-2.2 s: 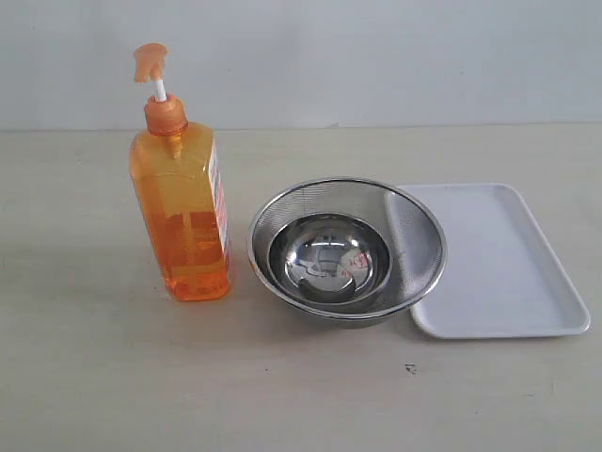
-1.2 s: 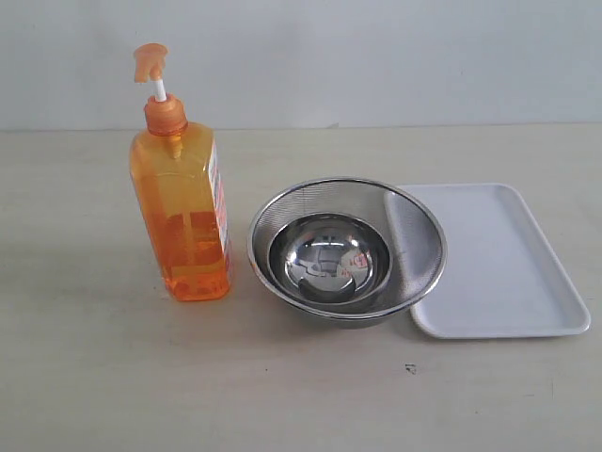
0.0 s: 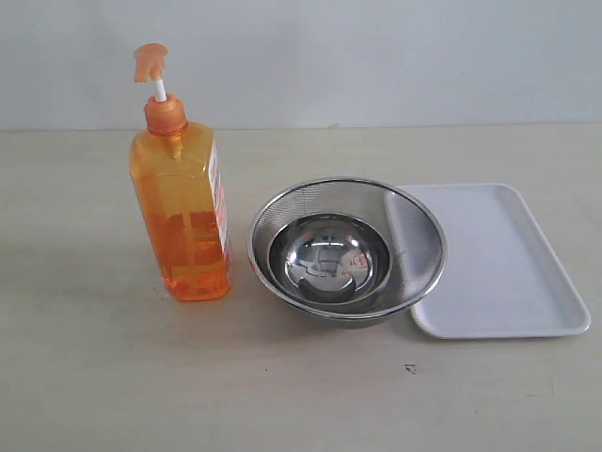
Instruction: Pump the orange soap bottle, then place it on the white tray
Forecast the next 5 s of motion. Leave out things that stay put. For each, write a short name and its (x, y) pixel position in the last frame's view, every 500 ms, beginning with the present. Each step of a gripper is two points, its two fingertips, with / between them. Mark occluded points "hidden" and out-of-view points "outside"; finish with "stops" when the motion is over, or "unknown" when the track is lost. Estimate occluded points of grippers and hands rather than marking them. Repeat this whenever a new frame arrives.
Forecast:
robot's left gripper: outside outside outside outside outside outside outside outside outside outside (15, 197)/(19, 198)

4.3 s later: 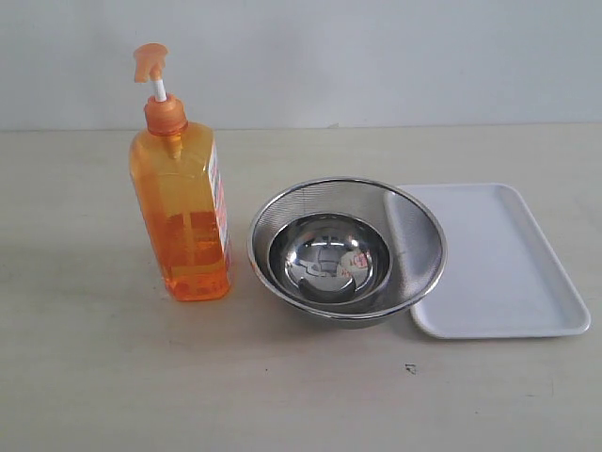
robot's left gripper: outside (10, 194)/(14, 195) outside/(45, 197) outside/(63, 172) (43, 152)/(99, 174) (118, 207)/(163, 223) (112, 199)/(162, 204) (112, 198)/(162, 202) stops

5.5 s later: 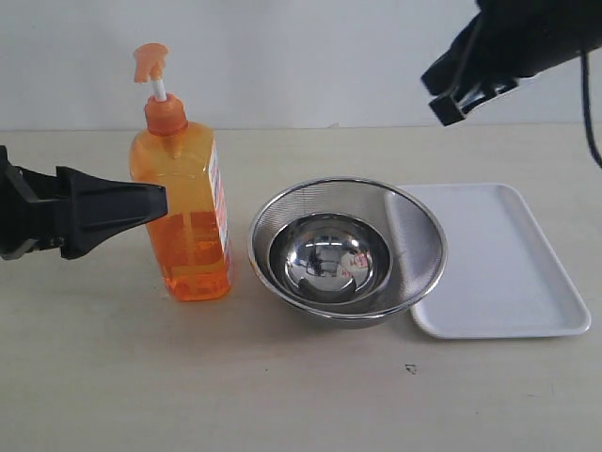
orange soap pump bottle: (182, 198) (182, 198) (182, 198) (182, 198) (182, 198) (182, 198) (173, 199) stops
robot's left gripper: (113, 192)/(163, 199) (93, 186)/(150, 198) (101, 187)/(138, 196) (118, 201)/(121, 201) (126, 202)/(129, 202) (130, 155)/(133, 156) (137, 151)/(140, 152) (145, 139)/(148, 140) (91, 94)/(95, 95) (52, 160)/(56, 161) (49, 177)/(117, 190)
robot's right gripper: (425, 92)/(425, 92) (319, 142)/(319, 142) (265, 157)/(265, 157) (257, 134)/(257, 134) (243, 163)/(243, 163) (233, 208)/(233, 208) (206, 219)/(206, 219) (198, 225)/(198, 225) (225, 215)/(225, 215) (290, 153)/(290, 153) (293, 151)/(293, 151)

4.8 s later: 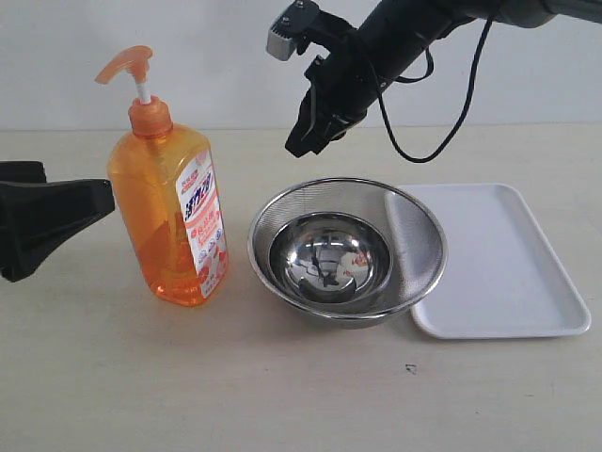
orange soap pump bottle: (169, 200) (169, 200) (169, 200) (169, 200) (179, 200) (179, 200) (177, 199) (172, 203) (164, 207) (160, 207) (157, 206)
robot's left gripper: (48, 174)/(108, 192) (36, 190)/(112, 219) (62, 252)/(131, 295) (118, 203)/(176, 236) (150, 188)/(204, 221) (151, 188)/(205, 220) (149, 188)/(203, 221) (146, 189)/(201, 221) (135, 190)/(193, 222) (137, 191)/(181, 216) (139, 191)/(179, 213)
robot's right gripper: (293, 151)/(293, 151) (293, 149)/(293, 149) (292, 138)/(292, 138) (292, 135)/(292, 135) (290, 135)/(290, 135) (260, 154)/(260, 154) (224, 146)/(224, 146) (224, 164)/(224, 164) (219, 176)/(219, 176) (211, 181)/(211, 181) (229, 168)/(229, 168)

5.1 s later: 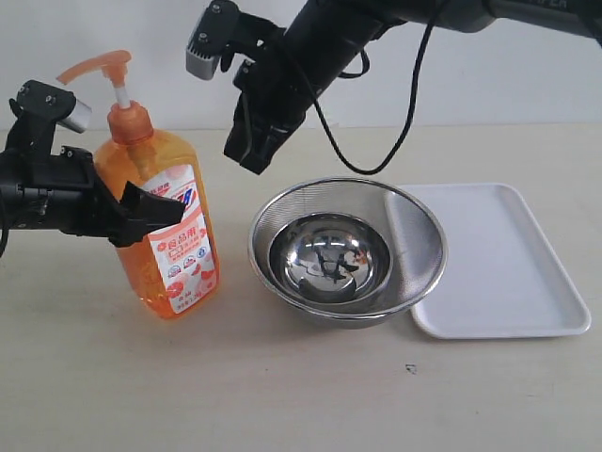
orange soap pump bottle: (156, 206) (159, 207) (163, 209) (164, 209) (156, 195) (132, 195) (135, 196) (138, 197) stops
robot's left gripper: (139, 191)/(179, 213) (146, 190)/(184, 218) (148, 191)/(185, 218) (149, 192)/(185, 219) (140, 178)/(181, 206) (99, 174)/(155, 200) (110, 177)/(167, 199) (111, 177)/(168, 200) stops
robot's right gripper: (231, 154)/(231, 154) (298, 52)/(298, 52) (320, 48)/(320, 48) outside (143, 10)/(143, 10) outside (115, 40)/(115, 40) (63, 32)/(63, 32) (81, 64)/(81, 64) (110, 64)/(110, 64) (137, 85)/(137, 85)

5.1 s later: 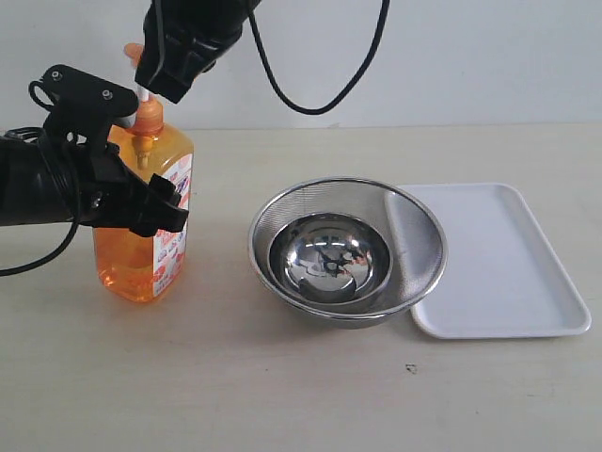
orange soap pump bottle: (142, 197) (142, 197) (137, 196) (132, 196) (160, 200) (187, 197) (208, 202) stops
robot's left gripper: (115, 177)/(171, 200) (115, 177)/(171, 200) (115, 177)/(171, 200) (89, 171)/(154, 190) (131, 183)/(193, 207) (163, 177)/(225, 200) (178, 182)/(239, 206) stops
robot's right gripper: (144, 87)/(144, 87) (165, 79)/(165, 79) (293, 33)/(293, 33) (344, 77)/(344, 77) (340, 66)/(340, 66) (385, 26)/(385, 26) (388, 13)/(388, 13) (385, 4)/(385, 4) outside (268, 5)/(268, 5) (259, 35)/(259, 35)

